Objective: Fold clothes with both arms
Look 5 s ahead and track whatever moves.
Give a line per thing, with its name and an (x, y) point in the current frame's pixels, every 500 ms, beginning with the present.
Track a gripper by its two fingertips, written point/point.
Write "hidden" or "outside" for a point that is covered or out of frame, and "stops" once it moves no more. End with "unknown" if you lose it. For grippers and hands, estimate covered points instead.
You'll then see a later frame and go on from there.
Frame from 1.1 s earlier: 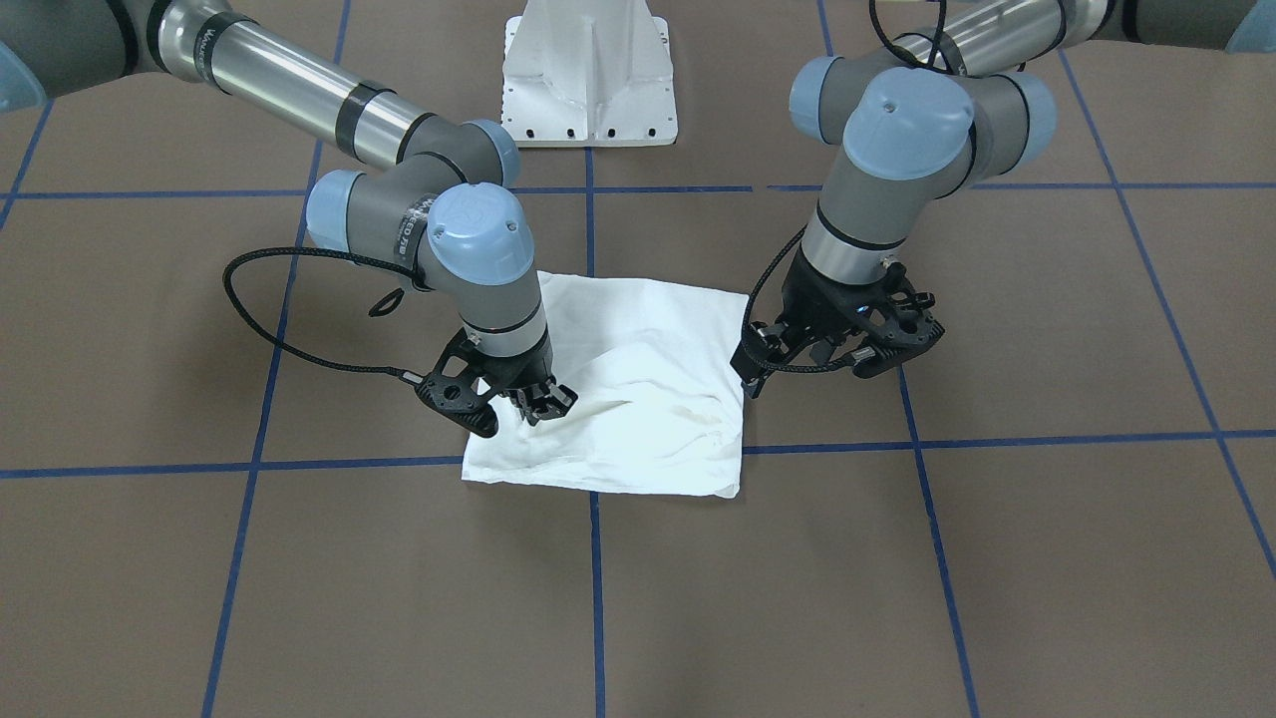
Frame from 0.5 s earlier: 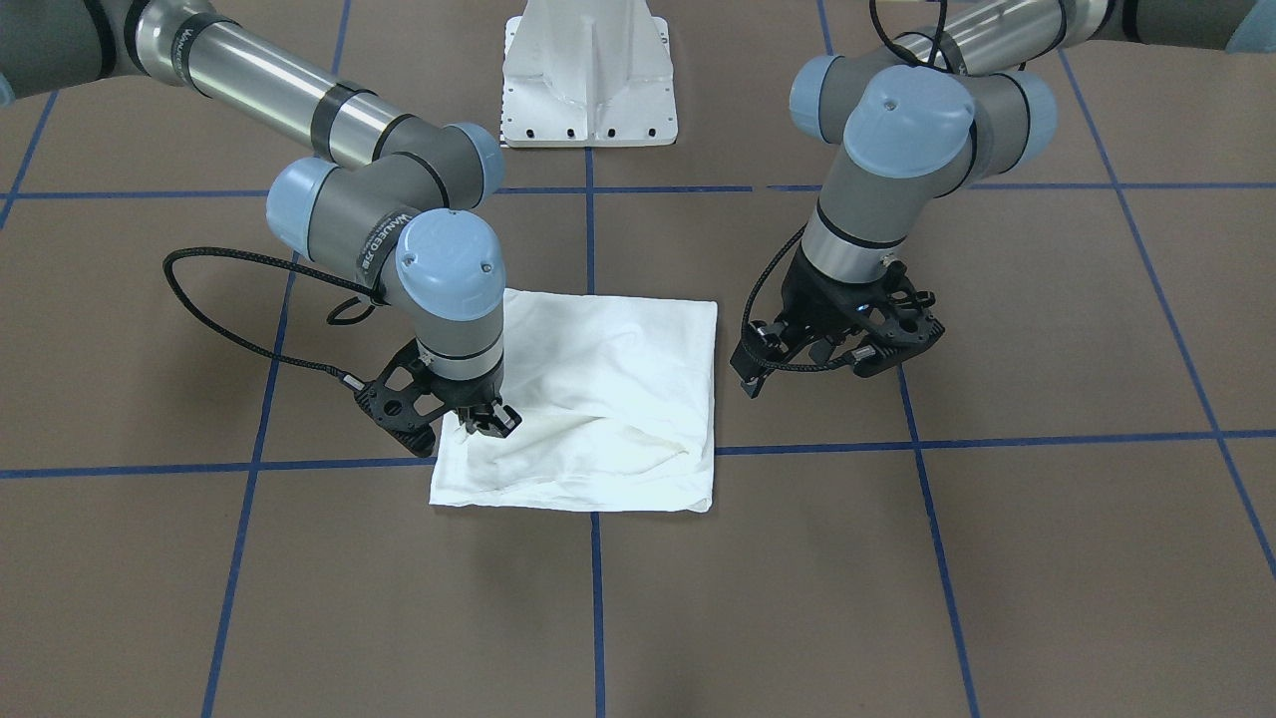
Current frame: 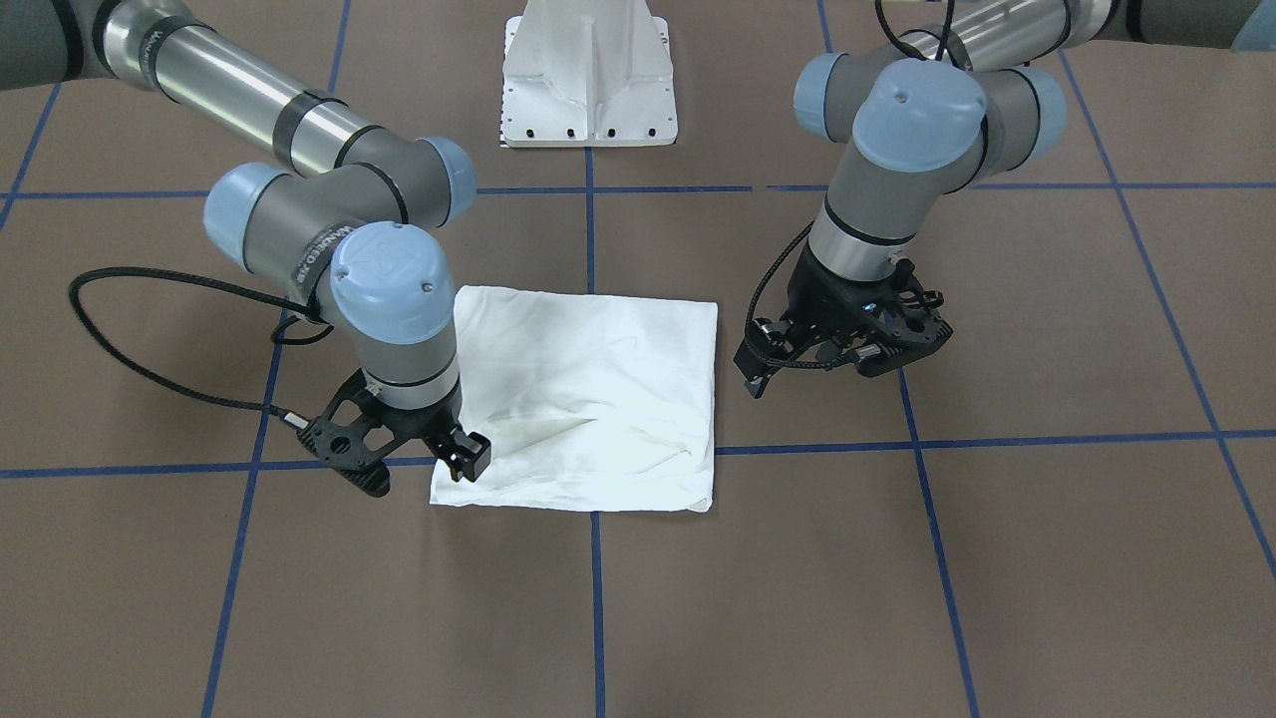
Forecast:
robot's left gripper: (821, 369)/(755, 393) (955, 398)/(879, 412) (1235, 401)/(1143, 399) outside outside outside outside outside outside stops
robot's right gripper: (456, 474)/(403, 438) (226, 541)/(134, 516) outside outside outside outside outside outside outside stops

